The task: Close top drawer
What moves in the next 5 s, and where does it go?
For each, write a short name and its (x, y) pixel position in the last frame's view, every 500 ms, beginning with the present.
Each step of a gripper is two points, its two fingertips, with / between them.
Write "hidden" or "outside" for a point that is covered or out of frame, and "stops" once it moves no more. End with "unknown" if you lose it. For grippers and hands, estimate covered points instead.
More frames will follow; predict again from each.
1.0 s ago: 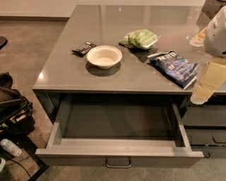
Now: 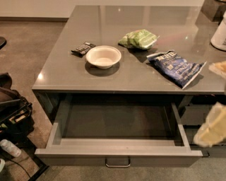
gray drawer with metal handle: (119, 130) (119, 130) (119, 130) (119, 130) (119, 130) (119, 130) (118, 128) (119, 124) (118, 121) (119, 119) (119, 116)
robot gripper: (196, 142)/(210, 67) (190, 155)/(211, 95) (184, 141)/(196, 111) (186, 134)/(190, 126) (183, 145)/(185, 141) (170, 162)/(172, 159) (156, 159)/(157, 156) (156, 156)/(158, 153) (150, 145)/(151, 142) (143, 134)/(144, 131) (139, 126)/(140, 123)

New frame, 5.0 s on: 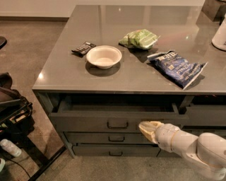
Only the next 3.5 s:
robot gripper: (139, 126)/(140, 123) (135, 118)/(136, 115) (132, 114)/(133, 111) (132, 119)/(134, 117) (138, 134)/(139, 131) (141, 135)/(142, 132) (143, 136)/(145, 134) (139, 148)/(152, 127)

